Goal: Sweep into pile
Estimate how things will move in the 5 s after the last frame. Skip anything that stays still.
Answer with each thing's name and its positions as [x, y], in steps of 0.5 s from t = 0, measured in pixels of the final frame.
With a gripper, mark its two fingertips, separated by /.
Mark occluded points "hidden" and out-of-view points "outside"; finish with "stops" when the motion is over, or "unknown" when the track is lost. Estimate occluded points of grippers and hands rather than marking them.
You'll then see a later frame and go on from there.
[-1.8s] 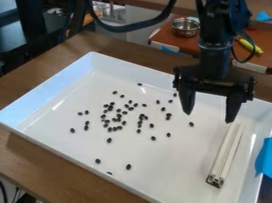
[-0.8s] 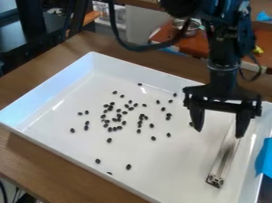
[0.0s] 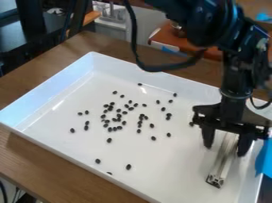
aluminum extrusion bar: [226, 153] [210, 148] [175, 131] [143, 126] [108, 124] [71, 120] [57, 106] [129, 123] [172, 147] [208, 173] [228, 190]
black beans: [125, 118] [125, 118] [124, 118] [120, 116] [101, 115] [79, 113] [65, 112] stops
black robot gripper: [208, 148]/[241, 156] [201, 145]/[221, 151] [167, 130]/[186, 135] [135, 124]/[153, 129] [101, 120]/[118, 125] [66, 116]/[83, 121] [54, 101]/[71, 106] [123, 117]/[141, 120] [164, 141]/[184, 144] [198, 166]/[221, 171] [217, 183]/[240, 188]

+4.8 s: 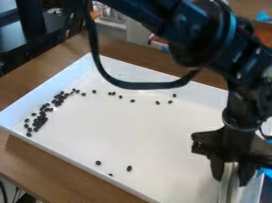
aluminum extrusion bar: [229, 189] [226, 193] [171, 170] [181, 149] [196, 147] [217, 172] [211, 184] [167, 174] [135, 161] [91, 146] [56, 127]
black beans: [65, 112] [65, 112] [65, 112] [65, 112] [65, 112] [66, 112] [66, 112] [65, 112] [65, 112] [61, 113] [58, 113]
black robot gripper: [218, 181]/[242, 186] [214, 185]/[237, 191] [163, 160]/[184, 168] [174, 141]/[196, 147] [188, 139]/[211, 144] [208, 160]/[231, 166] [203, 171]/[225, 178] [163, 164]/[182, 173] [133, 148]/[150, 158] [94, 134]/[109, 144] [60, 116]/[74, 125]

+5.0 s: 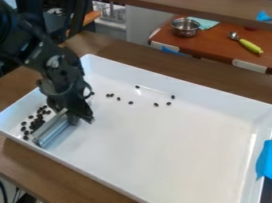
aluminum extrusion bar: [56, 127] [52, 124] [80, 122] [116, 120] [152, 118] [161, 115] [151, 112] [140, 108] [125, 103] [110, 100] [98, 104]
black beans: [58, 113] [58, 112] [57, 113] [58, 113] [58, 113] [59, 113] [60, 111] [61, 110] [60, 109] [57, 111] [47, 119]
black robot gripper: [60, 116]/[74, 125] [56, 112]/[69, 122] [83, 112]/[96, 121] [117, 113]/[131, 120] [151, 113]/[166, 120] [159, 111]/[174, 117] [150, 107]/[165, 112] [139, 102]/[153, 108] [122, 98]/[137, 102] [105, 97]/[121, 99] [91, 105]/[107, 103]

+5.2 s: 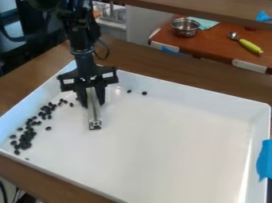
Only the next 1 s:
aluminum extrusion bar: [94, 105] [87, 104] [121, 98]
black beans: [42, 123] [37, 128] [37, 128]
black robot gripper: [86, 108]/[102, 105] [79, 105]/[96, 103] [115, 94]/[133, 96]

